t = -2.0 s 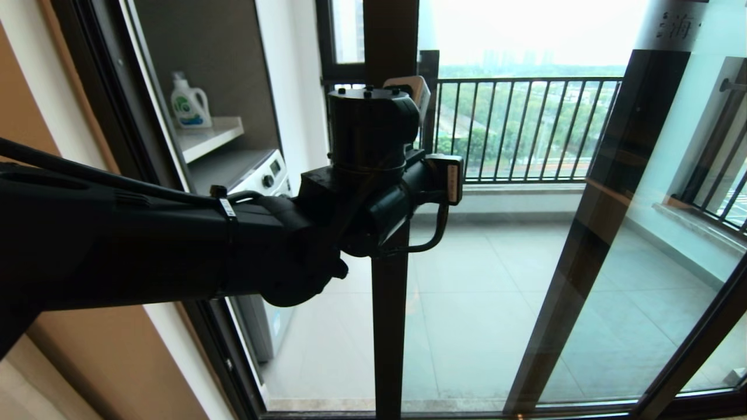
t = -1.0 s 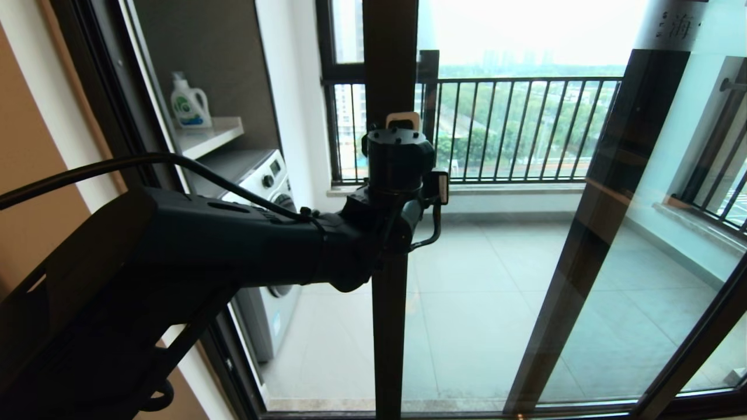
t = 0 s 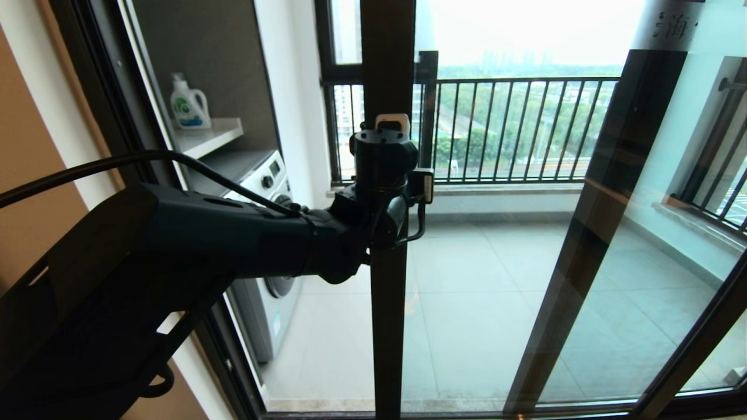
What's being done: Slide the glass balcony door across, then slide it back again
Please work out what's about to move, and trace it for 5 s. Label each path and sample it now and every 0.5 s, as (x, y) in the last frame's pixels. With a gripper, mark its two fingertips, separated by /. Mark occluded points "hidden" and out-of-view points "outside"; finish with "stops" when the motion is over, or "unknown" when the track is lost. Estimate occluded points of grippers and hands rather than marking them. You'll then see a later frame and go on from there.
dark-framed sliding glass door: (557, 205) (553, 205) (545, 205) (533, 204) (524, 202) (514, 201) (499, 200) (481, 197) (463, 196) (449, 194) (433, 193)
black robot gripper: (399, 165)/(400, 174) (394, 165)/(395, 174) (379, 163)/(380, 173) (360, 163)/(361, 172) (341, 164)/(343, 174) (322, 166)/(324, 176) (298, 168)/(299, 177) (267, 168)/(268, 177) (240, 168)/(241, 177) (216, 167)/(217, 177) (193, 168)/(194, 177)

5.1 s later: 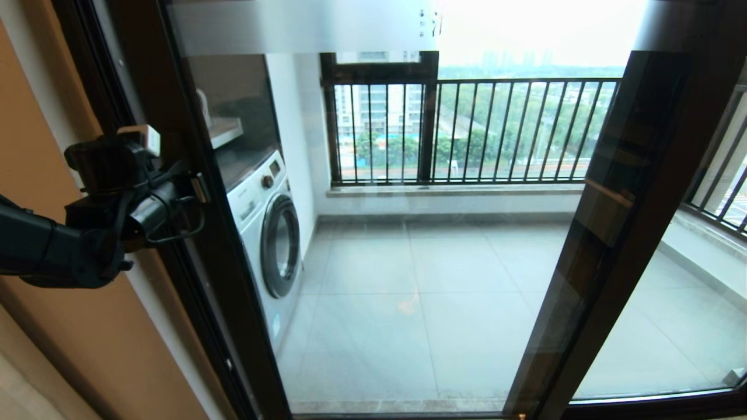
dark-framed sliding glass door: (428, 192) (415, 191) (410, 191) stops
black robot gripper: (186, 168)/(187, 177) (169, 168)/(170, 177) (161, 169)/(162, 178) (152, 169)/(153, 179) (133, 157)/(135, 166) (116, 166)/(117, 172) (112, 181)/(114, 188) (127, 199)/(129, 206) (142, 196)/(145, 203) (160, 193)/(162, 199) (171, 191)/(172, 197)

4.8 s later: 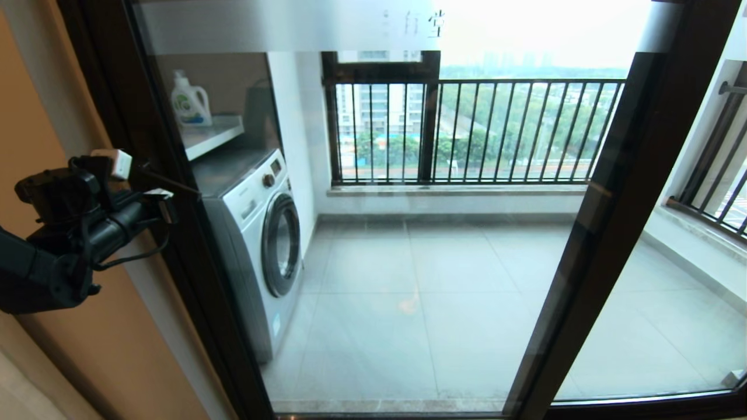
black robot gripper: (170, 191)/(172, 197) (172, 190)/(173, 196) (173, 189)/(175, 195) (169, 183)/(171, 189) (144, 157)/(146, 164) (141, 135)/(143, 142) (184, 153)/(186, 160) (186, 174)/(187, 180) (185, 192)/(186, 198) (182, 196)/(183, 202) (176, 199)/(177, 205)

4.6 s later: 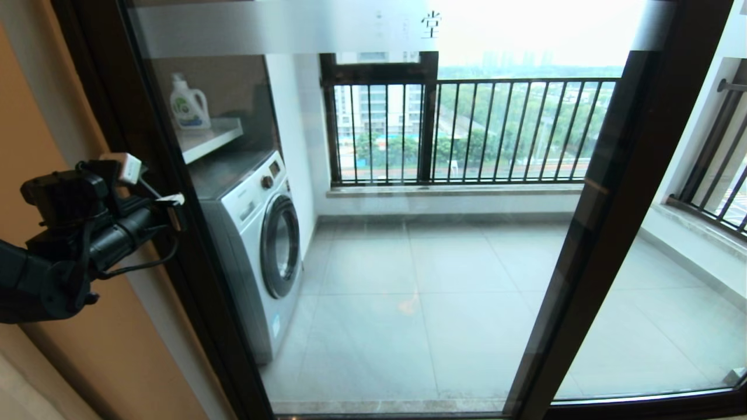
black robot gripper: (181, 196)/(182, 202) (174, 199)/(175, 205) (168, 203)/(169, 209) (158, 203)/(160, 208) (135, 192)/(137, 198) (118, 182)/(121, 188) (119, 174)/(122, 181) (130, 170)/(132, 177) stops

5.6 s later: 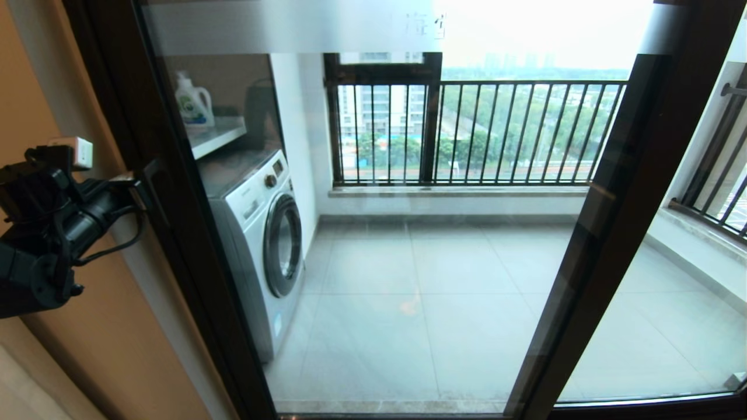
dark-framed sliding glass door: (412, 191) (435, 193) (459, 195) (467, 196) (474, 197) (480, 198) (490, 199) (505, 201) (519, 202) (526, 203) (536, 204)
black robot gripper: (139, 173)/(141, 180) (174, 169)/(177, 176) (200, 169)/(201, 176) (220, 164)/(221, 171) (239, 158)/(242, 166) (251, 156)/(254, 164) (267, 155)/(269, 163) (294, 156)/(297, 164) (317, 157)/(320, 165) (332, 156)/(335, 164) (347, 155)/(349, 163)

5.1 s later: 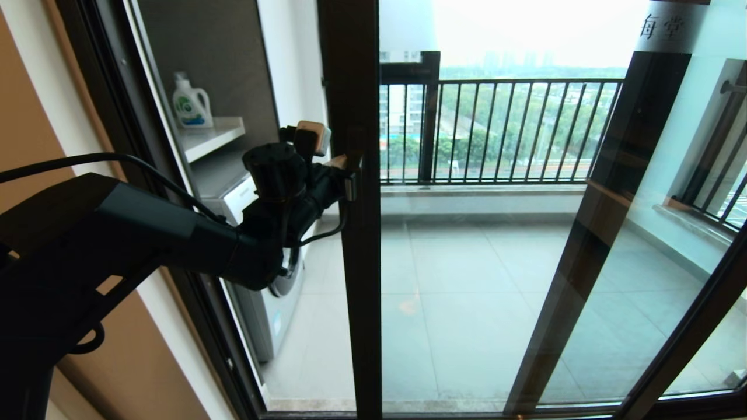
dark-framed sliding glass door: (537, 204) (550, 205) (555, 205) stops
black robot gripper: (349, 155)/(351, 163) (371, 159)/(373, 167) (308, 164)/(310, 172) (223, 169)/(225, 177) outside outside outside outside outside outside outside

